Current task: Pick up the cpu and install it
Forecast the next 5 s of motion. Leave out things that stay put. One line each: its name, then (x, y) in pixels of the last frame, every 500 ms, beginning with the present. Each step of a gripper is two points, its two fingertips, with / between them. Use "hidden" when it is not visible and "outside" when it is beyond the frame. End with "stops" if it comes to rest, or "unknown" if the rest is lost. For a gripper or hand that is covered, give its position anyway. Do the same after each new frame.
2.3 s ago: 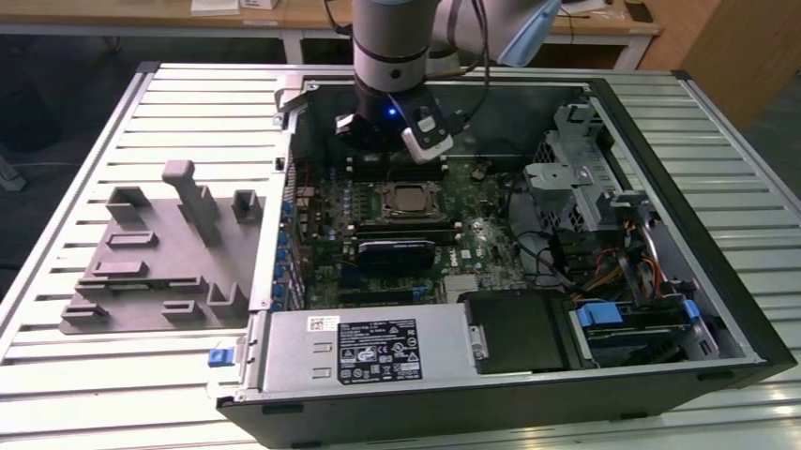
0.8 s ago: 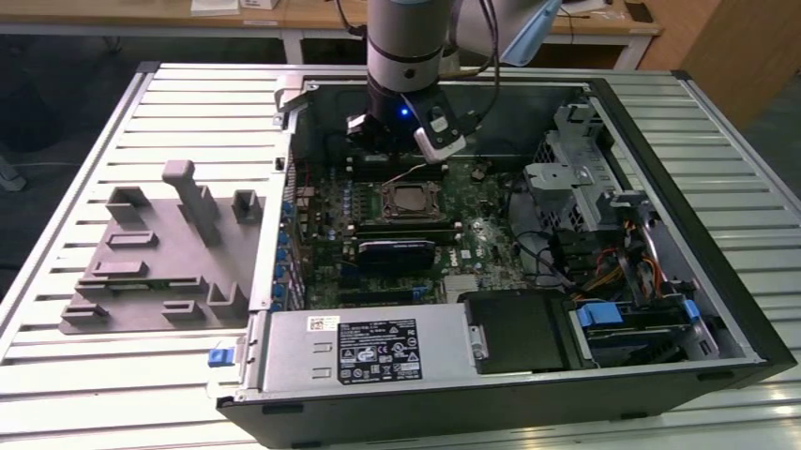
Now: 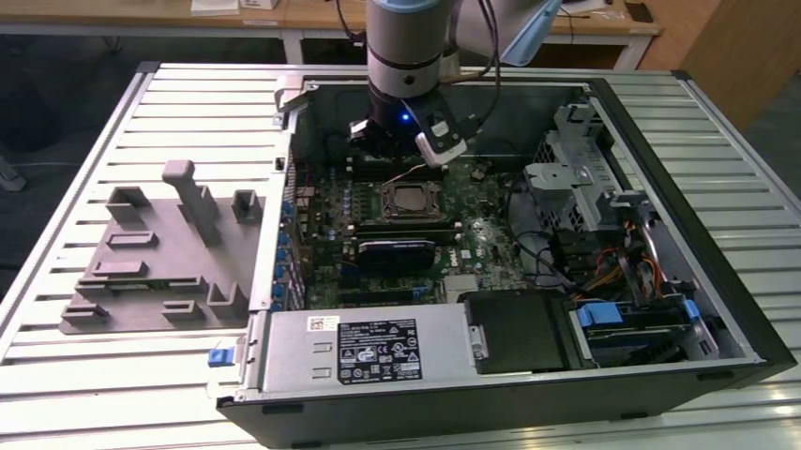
gripper: (397, 173)/(397, 173) (404, 174)/(403, 174) (407, 175)/(407, 175) (409, 176)/(408, 176) (409, 174)/(409, 174) (412, 175)/(412, 175) stops

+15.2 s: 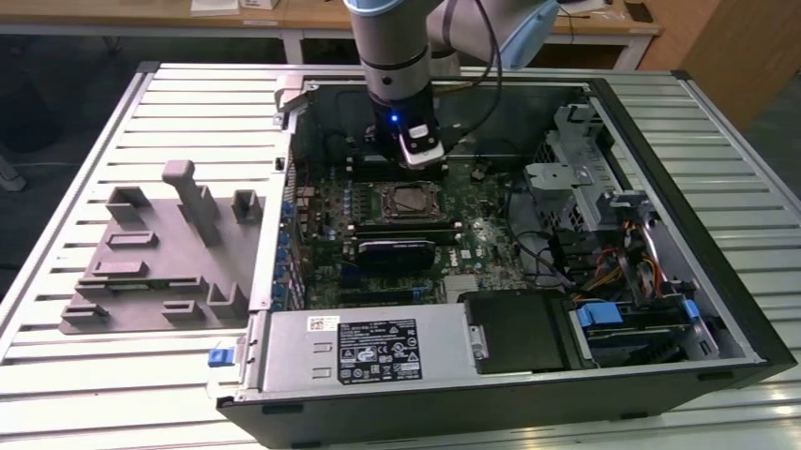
gripper: (415, 179)/(414, 179) (415, 177)/(414, 177) (414, 177)/(413, 177) (410, 180)/(410, 179) (409, 184)/(409, 184) (410, 189)/(409, 189) (411, 195)/(410, 195) (411, 199)/(411, 199) stops

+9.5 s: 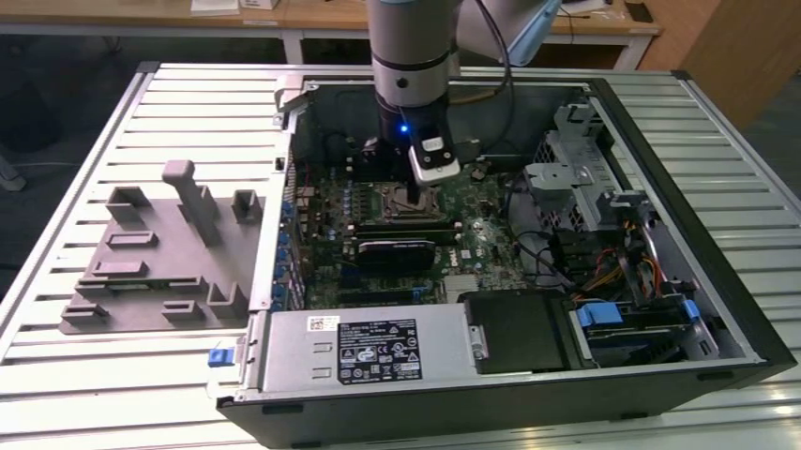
gripper: (414, 203)/(414, 203) (415, 203)/(414, 203) (415, 206)/(415, 206) (416, 211)/(415, 211) (415, 213)/(414, 213) (413, 213)/(412, 213) (408, 215)/(407, 215) (402, 217)/(402, 217) (400, 218)/(400, 218) stops

